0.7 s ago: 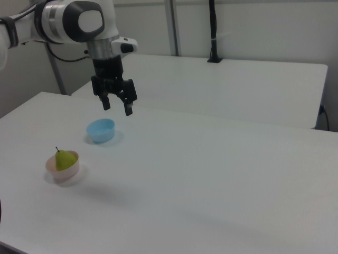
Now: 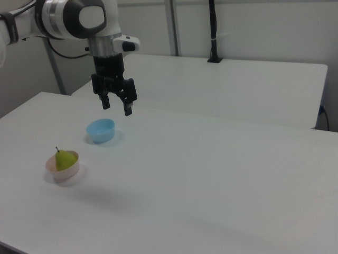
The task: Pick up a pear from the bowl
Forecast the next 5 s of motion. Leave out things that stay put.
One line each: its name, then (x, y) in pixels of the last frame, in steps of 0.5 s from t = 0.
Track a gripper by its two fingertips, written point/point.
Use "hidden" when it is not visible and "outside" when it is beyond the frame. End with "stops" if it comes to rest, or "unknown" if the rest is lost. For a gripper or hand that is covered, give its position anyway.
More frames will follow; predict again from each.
green pear: (66, 161) (66, 161) (66, 161) (66, 161) (65, 161) (64, 161) (64, 162) (75, 152) (88, 141) (113, 150) (126, 160)
gripper: (128, 115)/(108, 110) (124, 115)/(102, 108) (93, 111)/(70, 107) (74, 129)/(51, 128) (73, 147)/(52, 147) (72, 158)/(53, 159) (75, 163)/(58, 165) (76, 155)/(60, 156) (90, 137)/(74, 138) (127, 150)/(110, 149) (139, 165)/(120, 164)

